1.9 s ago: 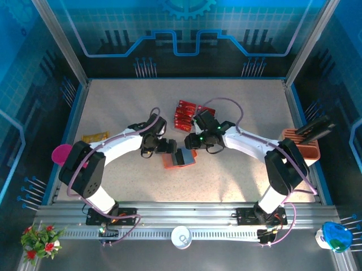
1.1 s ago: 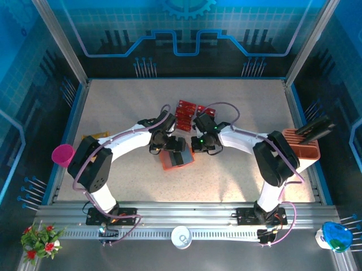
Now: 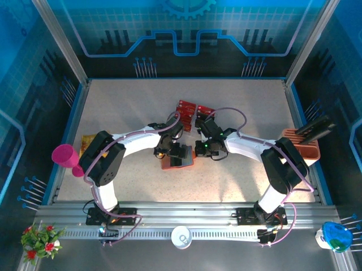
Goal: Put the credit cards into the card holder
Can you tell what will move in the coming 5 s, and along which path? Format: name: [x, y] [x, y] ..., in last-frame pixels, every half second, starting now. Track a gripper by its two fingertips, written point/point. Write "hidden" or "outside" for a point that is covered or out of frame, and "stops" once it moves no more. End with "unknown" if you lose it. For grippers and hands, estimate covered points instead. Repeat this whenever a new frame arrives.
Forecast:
orange card holder: [177, 158] [180, 158] [184, 159] stops
robot's left gripper: [164, 153]/[182, 156] [161, 155]/[179, 158] [160, 154]/[179, 158] [163, 151]/[181, 153] [169, 147]/[188, 149] [168, 152]/[187, 154] [170, 153]/[188, 157] [171, 155]/[188, 159] [170, 158]/[187, 162] stops
robot's right gripper: [198, 154]/[198, 154] [202, 155]/[202, 155] [206, 157]/[206, 157] [205, 159]/[210, 160] [204, 153]/[205, 153] [199, 155]/[199, 155] [199, 155]/[199, 155] [196, 155]/[196, 155] [195, 155]/[195, 155] [195, 150]/[198, 150] [196, 150]/[200, 152]

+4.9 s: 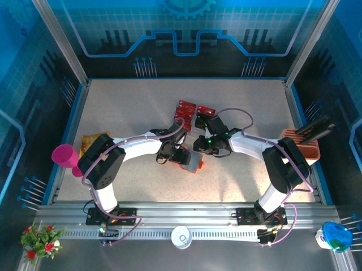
orange card holder: [187, 159] [185, 158] [183, 158] [184, 159] [186, 153] [186, 151] [186, 152] [184, 151] [183, 149] [185, 152] [185, 156]
robot's left gripper: [169, 158]/[186, 162] [168, 152]/[186, 156] [166, 136]/[186, 138] [168, 136]/[187, 136] [174, 138]/[193, 137] [182, 144]/[199, 144] [180, 148]/[198, 148] [176, 154]/[193, 154] [175, 154]/[192, 155] [177, 150]/[194, 150] [178, 147]/[196, 147]
robot's right gripper: [195, 149]/[199, 150] [200, 155]/[208, 157] [197, 166]/[206, 167] [202, 166]/[205, 166] [205, 155]/[205, 155] [205, 155]/[205, 155] [205, 153]/[206, 154] [203, 146]/[204, 147] [199, 140]/[199, 140] [204, 153]/[204, 154] [204, 159]/[204, 159]

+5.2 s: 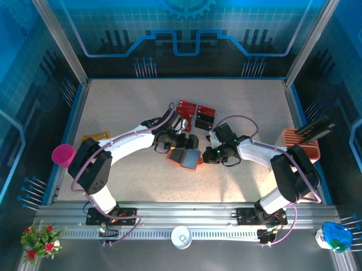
robot's left gripper: [178, 146]/[196, 146] [178, 147]/[196, 147] [179, 145]/[197, 145] [178, 146]/[195, 146] [177, 149]/[189, 150] [177, 151]/[188, 152] [174, 157]/[185, 158] [175, 158]/[182, 159] [175, 158]/[182, 159] [175, 158]/[182, 159] [173, 155]/[185, 157]
robot's right gripper: [204, 161]/[204, 161] [204, 163]/[207, 163] [208, 154]/[212, 154] [200, 147]/[201, 147] [194, 153]/[194, 153] [195, 154]/[195, 155] [190, 154]/[190, 154] [189, 153]/[189, 153] [189, 148]/[194, 150] [188, 152]/[192, 153] [185, 149]/[189, 150]

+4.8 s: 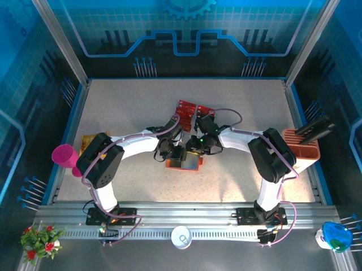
robot's left gripper: [175, 157]/[183, 159] [169, 147]/[184, 147] [160, 147]/[174, 145] [156, 142]/[171, 138] [158, 138]/[172, 135] [160, 136]/[175, 132] [159, 140]/[176, 136] [161, 139]/[178, 135] [163, 140]/[180, 136] [162, 138]/[179, 134] [161, 139]/[178, 134]
robot's right gripper: [187, 151]/[191, 152] [180, 143]/[185, 145] [171, 142]/[177, 144] [163, 154]/[169, 156] [164, 150]/[170, 153] [187, 143]/[193, 146] [195, 154]/[201, 155] [201, 154]/[201, 154] [205, 154]/[211, 155] [200, 113]/[207, 113] [203, 120]/[207, 117]

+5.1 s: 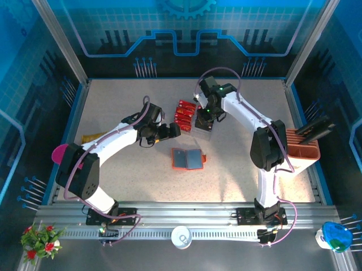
black credit card: [204, 125] [204, 125] [203, 124] [203, 125] [200, 121] [199, 124] [200, 141] [196, 149] [190, 149] [189, 150] [188, 152]
robot's left gripper: [161, 139]/[178, 134] [160, 140]/[177, 135] [160, 140]/[177, 135] [160, 140]/[177, 135] [160, 140]/[177, 135] [161, 142]/[179, 139] [162, 152]/[181, 152] [160, 154]/[180, 155] [157, 158]/[176, 160] [155, 160]/[174, 162] [155, 161]/[174, 163]
robot's right gripper: [203, 121]/[208, 119] [203, 122]/[207, 119] [203, 122]/[206, 120] [203, 122]/[203, 122] [202, 121]/[202, 121] [199, 117]/[200, 117] [204, 143]/[205, 143] [200, 147]/[201, 147] [195, 148]/[195, 148] [194, 149]/[194, 149] [193, 151]/[193, 151]

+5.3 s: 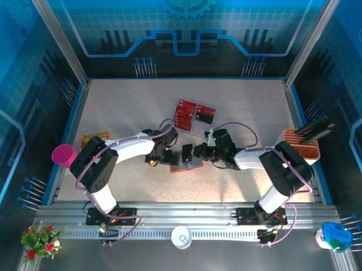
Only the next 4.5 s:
black credit card: [187, 153] [187, 157] [186, 160] [183, 160] [181, 160] [181, 160] [181, 161] [179, 161] stops
robot's left gripper: [155, 161]/[174, 163] [155, 161]/[174, 163] [155, 161]/[174, 163] [155, 161]/[174, 163] [153, 151]/[172, 150] [148, 160]/[167, 158] [147, 162]/[167, 161] [147, 162]/[166, 162] [147, 161]/[167, 161] [145, 158]/[164, 157]
robot's right gripper: [193, 152]/[193, 152] [193, 158]/[193, 158] [192, 159]/[192, 159] [186, 160]/[187, 160] [186, 156]/[189, 156] [186, 155]/[186, 155] [184, 159]/[185, 159] [180, 162]/[181, 162] [181, 157]/[181, 157] [183, 157]/[184, 157]

